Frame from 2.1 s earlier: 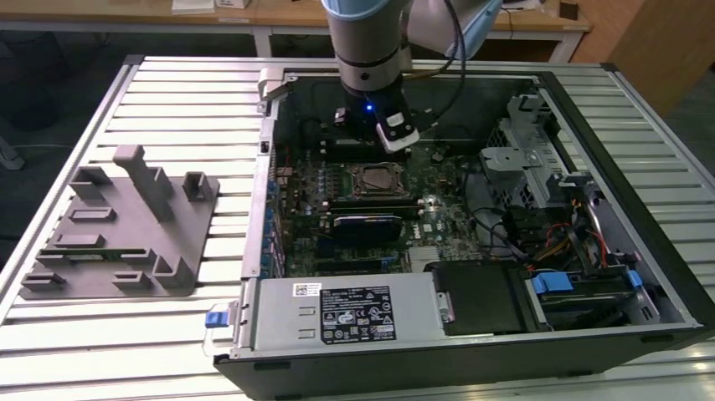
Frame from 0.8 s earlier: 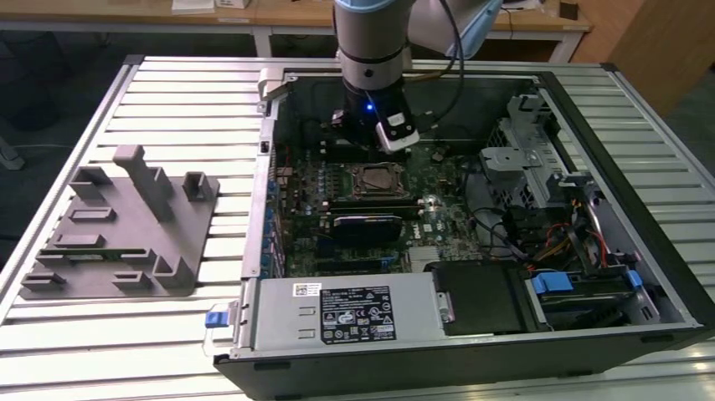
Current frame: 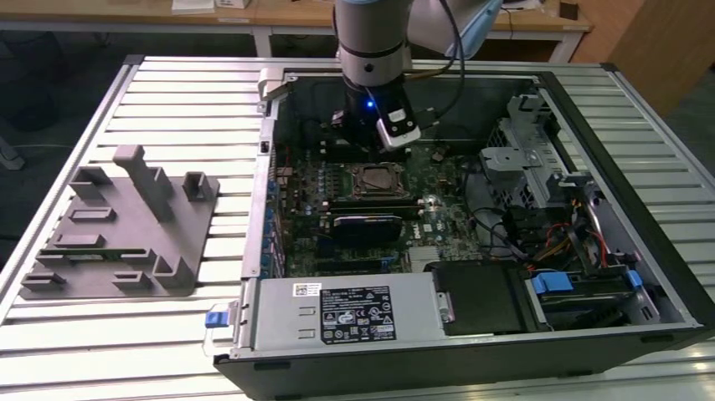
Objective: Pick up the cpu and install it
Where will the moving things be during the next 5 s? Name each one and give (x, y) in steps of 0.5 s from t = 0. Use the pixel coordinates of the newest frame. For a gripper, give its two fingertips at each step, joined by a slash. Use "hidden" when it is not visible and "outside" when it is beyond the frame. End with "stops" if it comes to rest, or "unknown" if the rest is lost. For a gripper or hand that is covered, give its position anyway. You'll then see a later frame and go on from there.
gripper: (375, 158)/(374, 158) (375, 157)/(375, 157) (377, 158)/(376, 158) (377, 161)/(377, 161) (378, 164)/(378, 164) (378, 166)/(378, 166) (379, 167)/(378, 167) stops

